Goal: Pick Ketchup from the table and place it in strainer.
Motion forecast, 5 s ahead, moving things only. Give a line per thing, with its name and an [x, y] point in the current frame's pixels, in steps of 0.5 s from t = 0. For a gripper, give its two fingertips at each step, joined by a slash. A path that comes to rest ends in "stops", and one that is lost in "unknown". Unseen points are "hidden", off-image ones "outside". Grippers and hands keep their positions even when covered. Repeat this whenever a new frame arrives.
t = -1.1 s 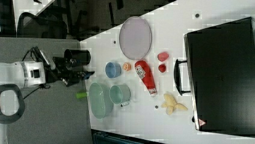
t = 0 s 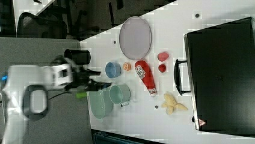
red ketchup bottle: [145, 77] [145, 77] [145, 77] [146, 76] [147, 75] [139, 75] [129, 75] [119, 75] [107, 83] [94, 91] [89, 98]
robot gripper: [100, 73]/[112, 84] [115, 71]/[123, 77] [129, 68]/[134, 71] [139, 71]/[144, 73] [147, 76]/[153, 78] [139, 77]/[145, 78] [127, 77]/[133, 79] [116, 77]/[122, 79] [104, 86]/[109, 87] [92, 96]/[97, 97] [85, 103]/[90, 104]

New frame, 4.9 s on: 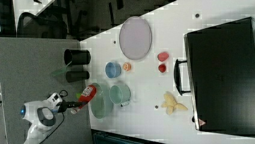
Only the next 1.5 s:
red ketchup bottle: [85, 98] [93, 100] [96, 102] [99, 105]
robot gripper: [83, 103]/[87, 103] [83, 98]/[89, 101] [79, 89]/[88, 96] [75, 81]/[86, 91]

